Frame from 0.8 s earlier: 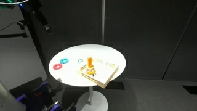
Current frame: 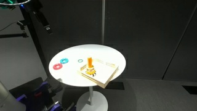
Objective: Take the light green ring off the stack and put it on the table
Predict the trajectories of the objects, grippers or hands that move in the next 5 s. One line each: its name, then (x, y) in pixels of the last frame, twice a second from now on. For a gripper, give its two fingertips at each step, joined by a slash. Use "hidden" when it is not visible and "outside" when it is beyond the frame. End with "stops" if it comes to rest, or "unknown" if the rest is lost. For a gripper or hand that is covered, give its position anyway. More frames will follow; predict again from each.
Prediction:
gripper: (51, 34)/(48, 30) (59, 36)/(55, 33) (65, 43)/(63, 39) (66, 45)/(64, 40) (73, 51)/(70, 46) (79, 59)/(77, 53) (85, 66)/(83, 60) (89, 70)/(87, 64) (89, 71)/(87, 65) (90, 70)/(87, 64) (90, 69)/(88, 63)

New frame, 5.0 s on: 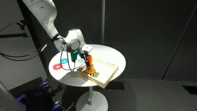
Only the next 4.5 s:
light green ring: (90, 66) (91, 66) (92, 64) (92, 59) (89, 51) (84, 49) (78, 54) (73, 59) (73, 64) (70, 68)
gripper: (90, 69)/(88, 63) (92, 68)/(90, 64) (93, 67)/(91, 63) (93, 62)/(92, 58) (91, 54)/(89, 50) (84, 50)/(82, 46) (76, 56)/(75, 52) (73, 62)/(73, 58) (75, 65)/(73, 60) (76, 67)/(74, 62)

